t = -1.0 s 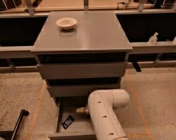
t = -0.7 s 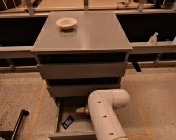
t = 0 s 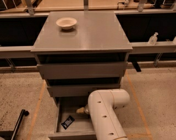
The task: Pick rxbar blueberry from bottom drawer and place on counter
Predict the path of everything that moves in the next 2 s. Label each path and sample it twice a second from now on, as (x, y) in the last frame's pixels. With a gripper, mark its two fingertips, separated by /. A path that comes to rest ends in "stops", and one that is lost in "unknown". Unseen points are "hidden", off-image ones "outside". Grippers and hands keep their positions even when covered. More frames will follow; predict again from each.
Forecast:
robot gripper: (77, 112)/(89, 117) (80, 113)/(87, 116) (83, 114)/(84, 115) (88, 108)/(89, 109) (96, 101)/(97, 101)

